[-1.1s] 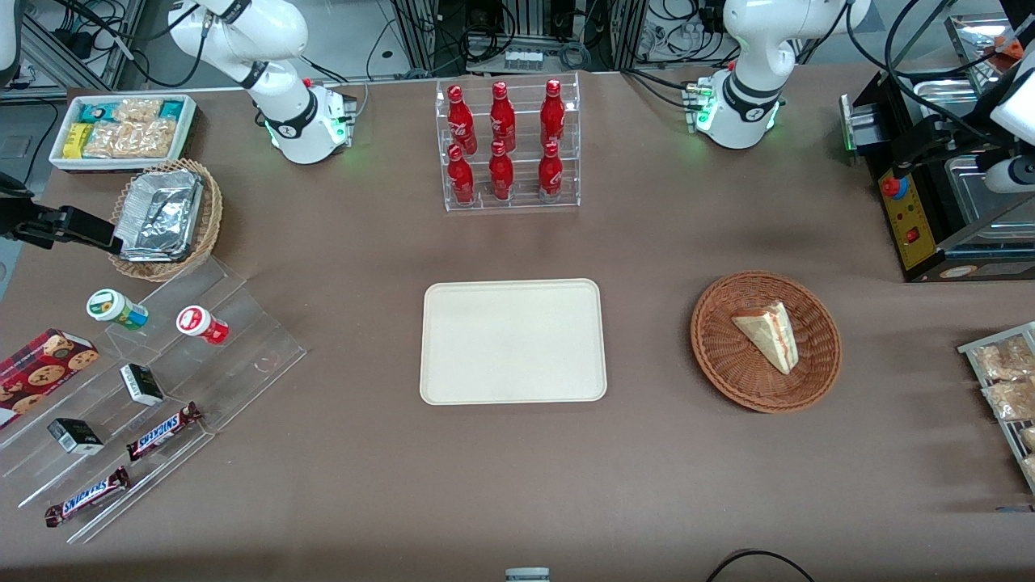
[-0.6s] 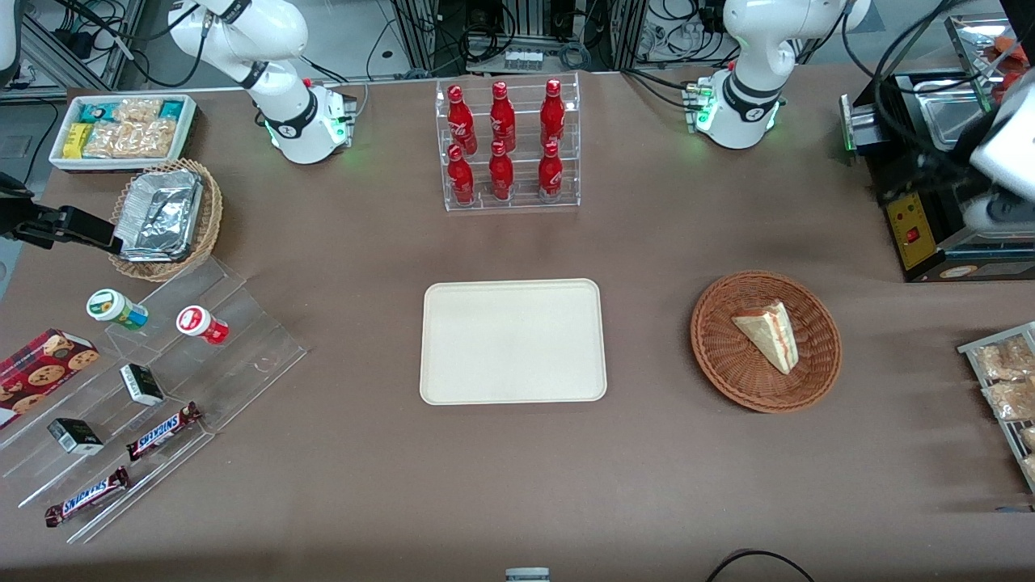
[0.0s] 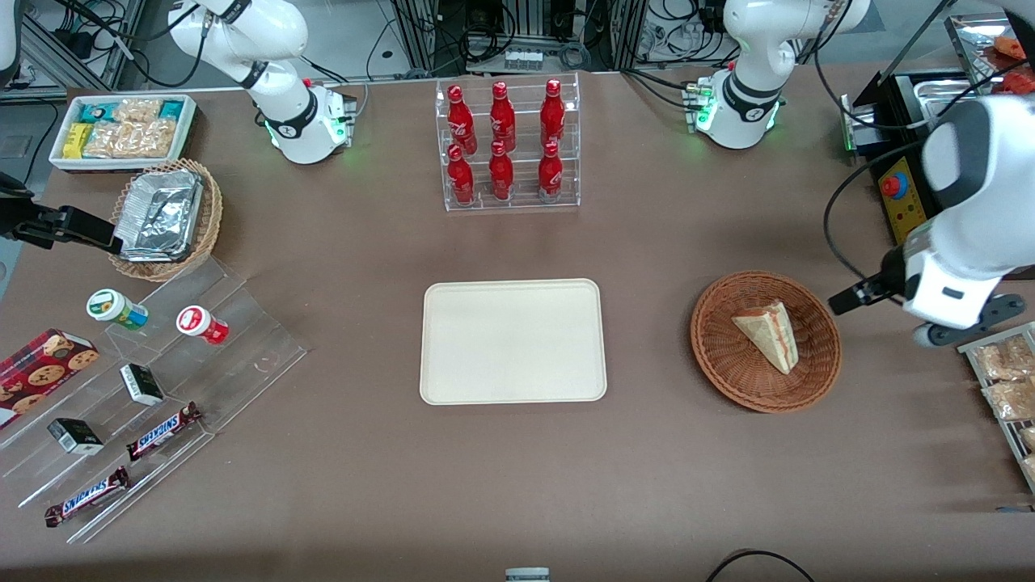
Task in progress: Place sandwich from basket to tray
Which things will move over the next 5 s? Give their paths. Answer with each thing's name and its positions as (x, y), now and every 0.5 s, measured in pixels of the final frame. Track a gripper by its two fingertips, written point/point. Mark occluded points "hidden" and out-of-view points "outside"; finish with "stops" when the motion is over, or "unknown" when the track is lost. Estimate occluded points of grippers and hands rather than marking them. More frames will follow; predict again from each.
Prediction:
triangular sandwich: (770, 335) (770, 335) (770, 335) (770, 335) (767, 328) (763, 319) (698, 321) (610, 328) (521, 334) (511, 340) (513, 340)
gripper: (835, 308)/(884, 286) (792, 321)/(829, 294) (765, 323)/(798, 296) (753, 335)/(785, 310) (761, 331)/(775, 320) (772, 306)/(780, 301) (668, 276)/(678, 273) (557, 293)/(566, 292) (516, 311)/(524, 311) (510, 320)/(518, 320) (506, 324)/(520, 323)

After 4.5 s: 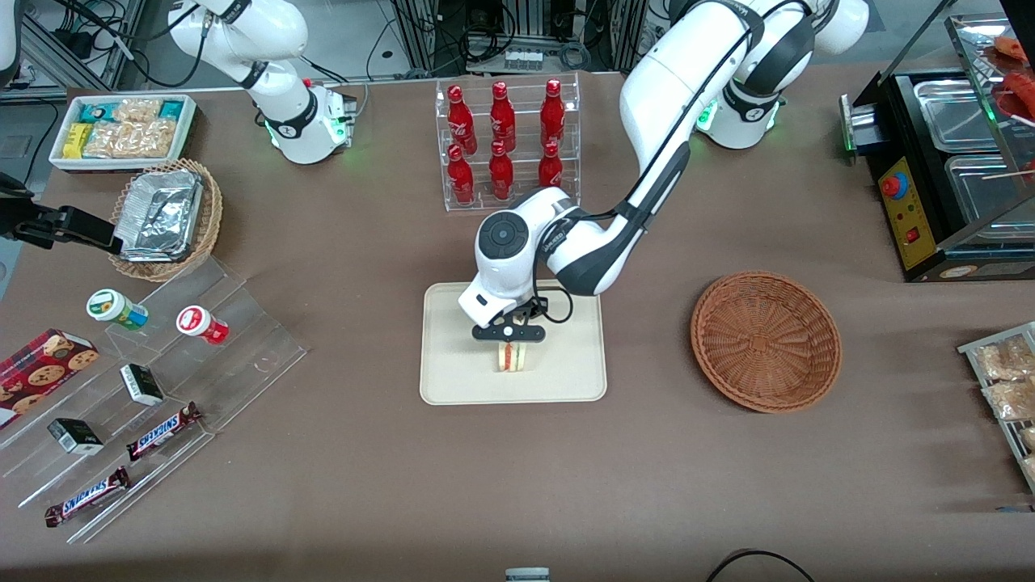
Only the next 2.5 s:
gripper: (510, 320)/(518, 320) (504, 324)/(522, 323) (492, 321)/(537, 317) (568, 299)/(623, 284) (715, 234)/(782, 221) (819, 197)/(888, 193)

